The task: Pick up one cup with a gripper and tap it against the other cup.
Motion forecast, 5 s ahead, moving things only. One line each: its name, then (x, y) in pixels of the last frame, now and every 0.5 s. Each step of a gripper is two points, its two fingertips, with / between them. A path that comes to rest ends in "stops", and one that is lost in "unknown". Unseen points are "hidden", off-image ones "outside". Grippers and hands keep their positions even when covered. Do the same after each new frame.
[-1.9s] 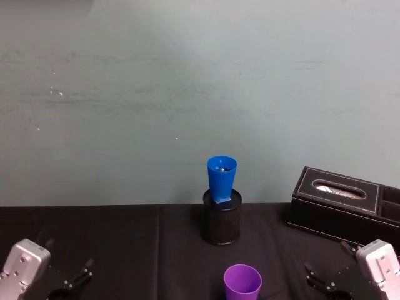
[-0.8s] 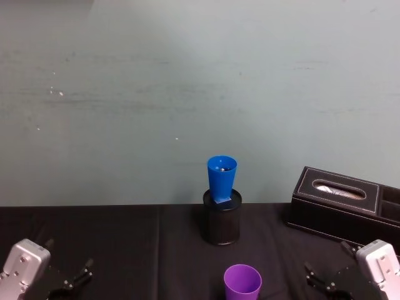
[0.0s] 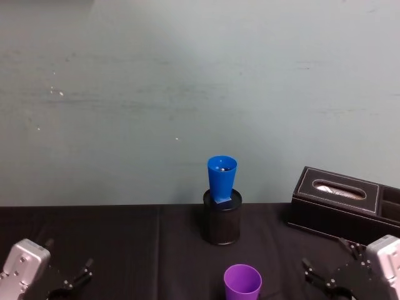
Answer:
right gripper: (304, 261)/(341, 240) (300, 287)/(334, 267) (291, 299)/(317, 284) (269, 299)/(292, 284) (247, 299)/(269, 282) (237, 299)/(258, 280) (229, 299)/(251, 277) (224, 299)/(246, 275) (224, 299)/(246, 275) (225, 299)/(244, 276) (225, 299)/(243, 278)

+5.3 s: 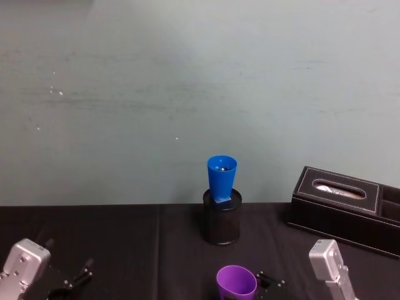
purple plastic cup: (236, 291) (237, 268) (238, 244) (238, 233) (238, 232) (238, 232) (238, 232) (238, 232) (238, 232) (238, 232) (237, 226)
right gripper: (226, 298)/(242, 279) (227, 272)/(243, 253) (228, 247)/(245, 227) (228, 235)/(246, 215) (228, 234)/(246, 213) (228, 234)/(246, 213) (228, 234)/(246, 213) (228, 234)/(246, 213) (228, 234)/(246, 213) (228, 235)/(246, 213) (226, 228)/(244, 208)

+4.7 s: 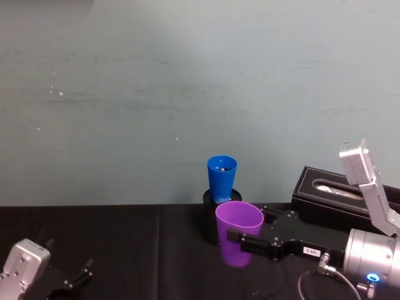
purple plastic cup: (238, 232) (236, 222) (233, 211) (230, 201) (227, 190) (225, 183) (224, 179) stops
right gripper: (228, 235)/(246, 214) (225, 224)/(243, 204) (222, 212)/(240, 195) (219, 200)/(237, 185) (216, 188)/(234, 176) (215, 181)/(232, 169) (213, 177)/(231, 166) stops

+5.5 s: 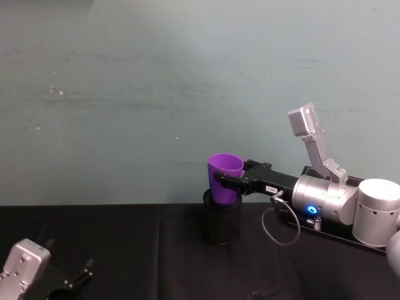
purple plastic cup: (225, 178) (224, 174) (224, 171) (225, 169) (225, 168) (224, 168) (224, 169) (223, 173) (222, 180) (221, 189) (225, 211)
right gripper: (215, 176)/(232, 164) (214, 171)/(231, 161) (214, 168)/(231, 158) (214, 165)/(232, 156) (214, 165)/(231, 155) (214, 165)/(231, 155) (214, 165)/(231, 156) (213, 170)/(230, 159) (212, 178)/(229, 165) (211, 188)/(229, 174) (215, 211)/(233, 194)

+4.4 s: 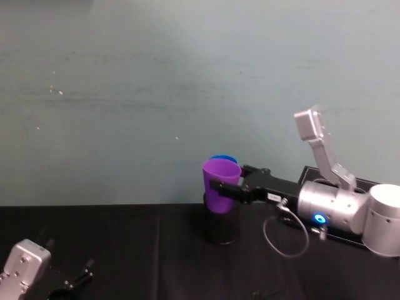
purple plastic cup: (221, 185) (225, 207) (229, 228) (229, 231) (229, 231) (229, 231) (228, 253) (227, 274) (230, 282) (233, 287) (234, 290)
right gripper: (211, 184)/(228, 170) (215, 207)/(232, 190) (219, 230)/(236, 210) (219, 233)/(236, 212) (219, 232)/(236, 212) (219, 232)/(236, 212) (219, 256)/(235, 235) (218, 280)/(234, 258) (220, 289)/(236, 267) (224, 295)/(240, 273) (225, 298)/(241, 276)

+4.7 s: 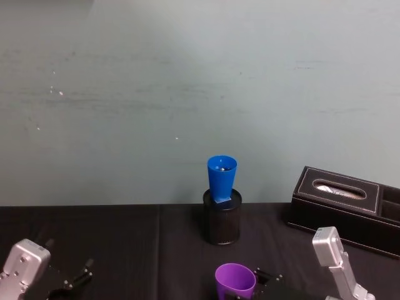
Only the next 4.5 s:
right gripper: (226, 297)/(241, 275) (225, 298)/(240, 276) (224, 299)/(239, 277) (225, 292)/(243, 267) (226, 286)/(247, 256) (257, 249)/(288, 233) (266, 252)/(298, 241) stops

